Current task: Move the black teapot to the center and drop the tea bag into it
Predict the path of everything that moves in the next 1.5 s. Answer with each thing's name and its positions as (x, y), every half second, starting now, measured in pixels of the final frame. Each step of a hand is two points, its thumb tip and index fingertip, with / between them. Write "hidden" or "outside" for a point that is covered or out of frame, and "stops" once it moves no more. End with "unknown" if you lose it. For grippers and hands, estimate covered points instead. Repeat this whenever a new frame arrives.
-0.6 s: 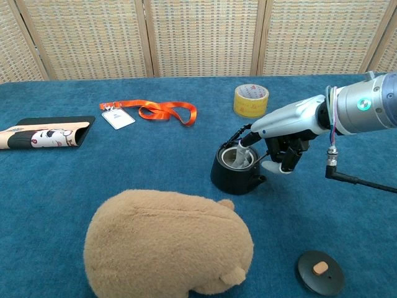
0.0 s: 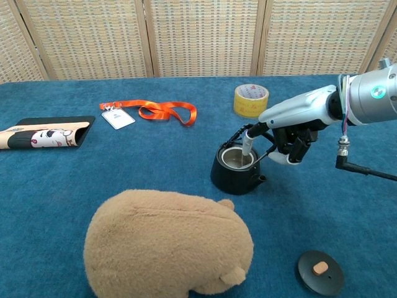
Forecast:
five-fingered robot hand: (269, 155)/(246, 154) (273, 141)/(246, 140) (314, 93)/(285, 87) (374, 73)/(343, 57)

